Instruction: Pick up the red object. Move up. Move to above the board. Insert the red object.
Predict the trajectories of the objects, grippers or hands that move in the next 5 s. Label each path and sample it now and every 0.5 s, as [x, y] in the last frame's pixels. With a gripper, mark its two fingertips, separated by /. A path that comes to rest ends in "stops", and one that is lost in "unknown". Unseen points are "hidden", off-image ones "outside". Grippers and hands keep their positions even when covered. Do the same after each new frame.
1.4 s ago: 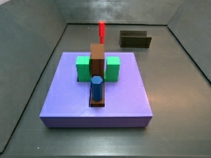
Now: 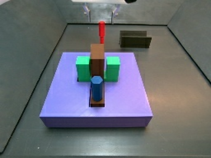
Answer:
red peg: [102, 34] [102, 34] [102, 34] [101, 34] [101, 34] [100, 34] [100, 23] [99, 1] hidden hidden hidden
robot gripper: [90, 23]/[112, 24] [90, 28]/[112, 29] [92, 32]/[110, 33] [97, 33]/[104, 33] [97, 33]/[104, 33] [97, 33]/[104, 33] [96, 23]/[104, 23] outside outside outside outside

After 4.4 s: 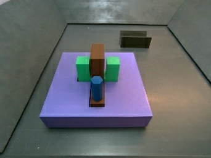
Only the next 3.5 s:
red peg: hidden hidden [94, 3] [100, 19] [101, 31] [100, 39] [99, 46] [99, 51]
robot gripper: outside outside outside [96, 24]/[108, 24] [95, 29]/[107, 29] [94, 37]/[105, 38] [93, 43]/[105, 44] [94, 49]/[105, 50]

